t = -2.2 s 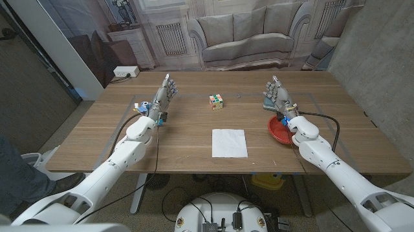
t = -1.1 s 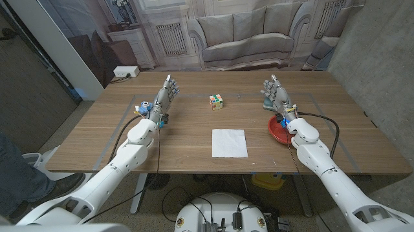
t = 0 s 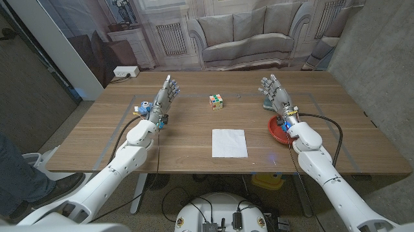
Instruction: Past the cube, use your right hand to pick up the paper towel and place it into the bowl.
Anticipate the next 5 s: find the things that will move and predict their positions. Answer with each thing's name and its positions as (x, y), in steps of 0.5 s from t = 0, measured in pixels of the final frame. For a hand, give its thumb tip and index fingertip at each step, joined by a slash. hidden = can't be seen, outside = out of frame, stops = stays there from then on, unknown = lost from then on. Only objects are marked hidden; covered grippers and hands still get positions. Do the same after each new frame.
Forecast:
right robot hand: (272, 75)/(263, 78) (272, 75)/(263, 77) (272, 75)/(263, 77) (271, 77)/(261, 76) (270, 78)/(260, 75) (266, 79)/(259, 75) (263, 83)/(257, 76) (259, 87)/(255, 76) (255, 91)/(251, 78) (249, 94)/(247, 80) (242, 99)/(242, 82)

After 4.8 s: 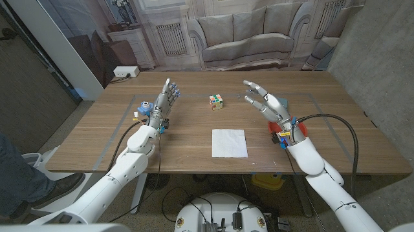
right robot hand: (245, 97)/(244, 81) (238, 102)/(239, 84) (232, 106)/(234, 88) (229, 111)/(231, 91) (226, 115)/(228, 95) (225, 119)/(227, 99) (223, 124)/(224, 104) (222, 130)/(223, 109) (223, 132)/(224, 112) (224, 133)/(224, 114) (221, 136)/(222, 116)

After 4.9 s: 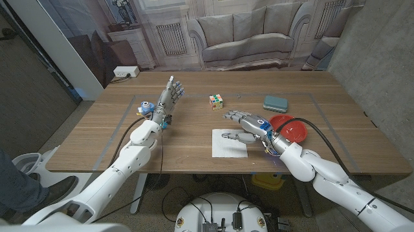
right robot hand: (222, 135)/(223, 115) (219, 139)/(219, 120) (219, 142)/(219, 122) (219, 144)/(220, 125) (219, 146)/(220, 127) (219, 147)/(219, 128) (218, 149)/(219, 129) (218, 151)/(218, 131) (217, 153)/(218, 133) stops

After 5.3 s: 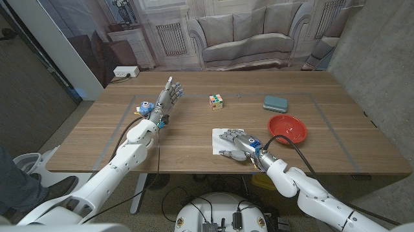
white paper towel: (230, 142) (229, 141) (228, 141) (228, 140) (227, 139) (227, 139) (227, 139) (227, 140) (227, 139) (226, 136) (225, 133)
left robot hand: (171, 77)/(179, 83) (170, 78)/(178, 84) (169, 79)/(178, 85) (168, 80)/(177, 86) (166, 81)/(176, 86) (165, 81)/(175, 87) stops
right robot hand: (219, 152)/(219, 136) (221, 150)/(219, 136) (222, 147)/(219, 136) (223, 145)/(220, 135) (225, 142)/(221, 134) (227, 139)/(222, 133) (227, 138)/(222, 134) (227, 138)/(221, 134) (227, 137)/(221, 133) (226, 134)/(221, 130) (226, 130)/(220, 127)

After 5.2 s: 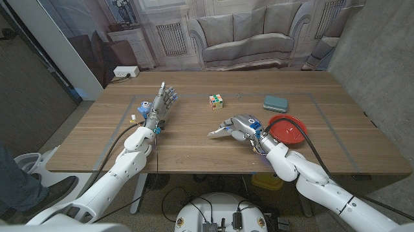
white paper towel: (225, 131) (225, 128) (226, 125) (228, 121) (232, 118) (238, 115) (245, 112) (252, 111) (259, 111) (265, 113) (270, 114)
right robot hand: (226, 129)/(220, 126) (227, 125)/(221, 122) (228, 122)/(222, 118) (230, 118)/(224, 115) (235, 114)/(230, 111) (242, 111)/(236, 108) (249, 109)/(243, 106) (256, 108)/(250, 104) (262, 108)/(256, 104) (268, 109)/(263, 105) (274, 111)/(269, 106)

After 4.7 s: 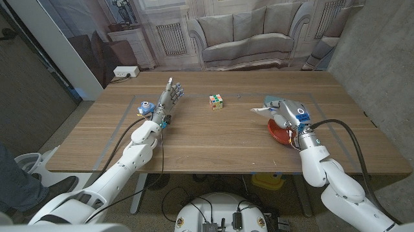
white paper towel: (267, 113) (272, 115) (278, 117) (283, 121) (285, 124) stops
right robot hand: (271, 110)/(266, 105) (276, 111)/(271, 106) (281, 115)/(278, 109) (286, 118)/(282, 113) (288, 121)/(284, 115) (287, 124)/(284, 117) (284, 126)/(282, 120) (282, 128)/(281, 120) (279, 128)/(281, 120) (275, 128)/(279, 118) (274, 128)/(278, 117)

